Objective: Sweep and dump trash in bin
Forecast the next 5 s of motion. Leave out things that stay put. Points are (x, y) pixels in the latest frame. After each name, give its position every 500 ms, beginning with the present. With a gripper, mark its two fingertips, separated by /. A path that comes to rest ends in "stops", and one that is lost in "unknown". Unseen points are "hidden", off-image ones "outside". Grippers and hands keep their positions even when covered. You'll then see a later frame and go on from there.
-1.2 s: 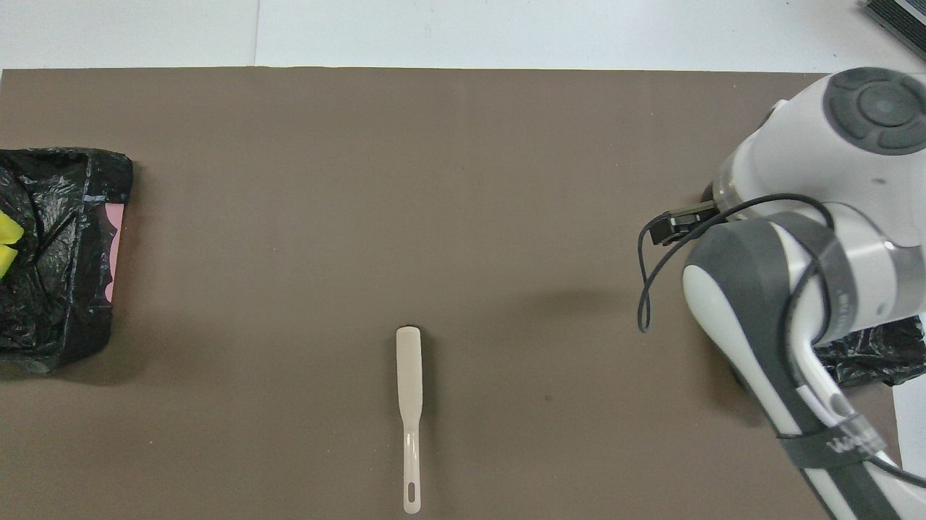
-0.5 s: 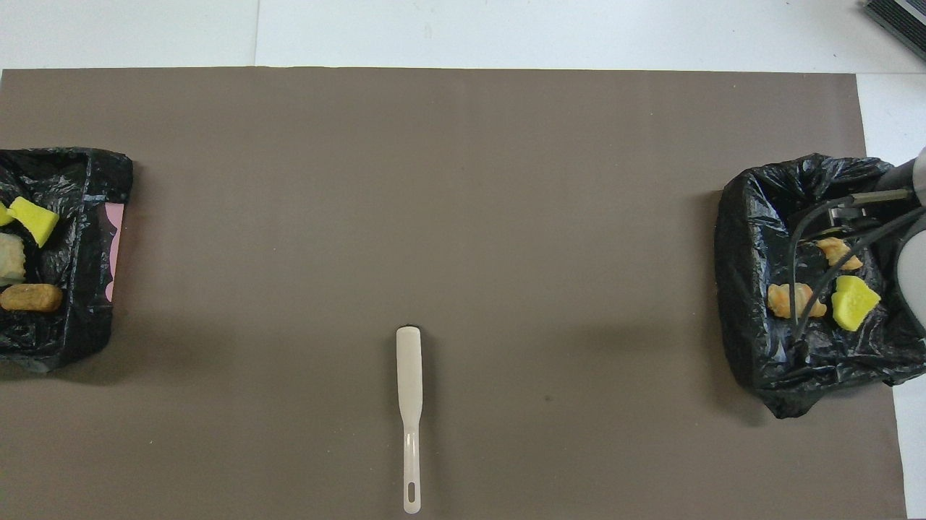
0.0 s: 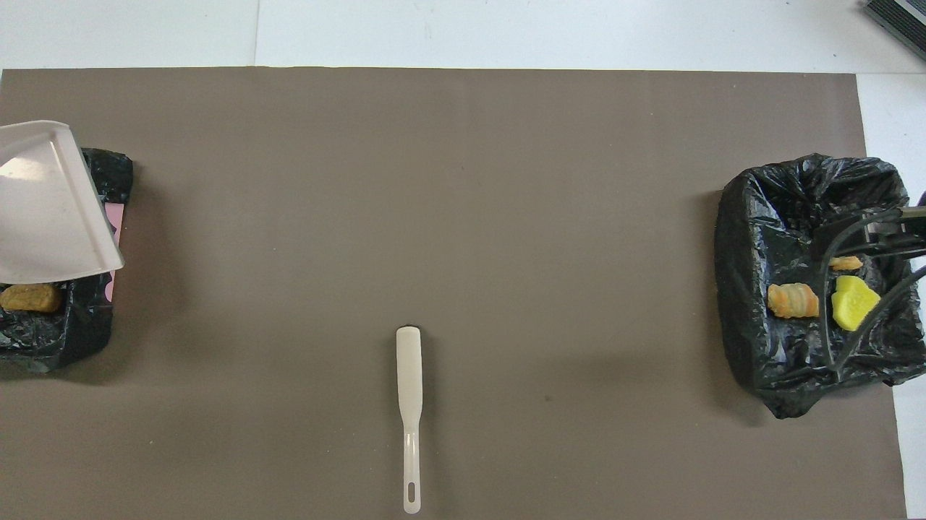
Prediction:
beige dustpan: (32, 204) (181, 168) (315, 154) (394, 159) (412, 176) stops
robot's left gripper: outside (132, 229)/(115, 216) (305, 216)/(285, 212) (400, 211)/(381, 211) (420, 228)/(402, 228) (425, 232)/(389, 233) (366, 207)/(306, 207) (196, 226)/(126, 216) (77, 259)/outside (55, 255)/outside (54, 254)/outside
robot's right gripper: (899, 248)/(816, 251) outside/(848, 248) (925, 258)/(842, 257) stops

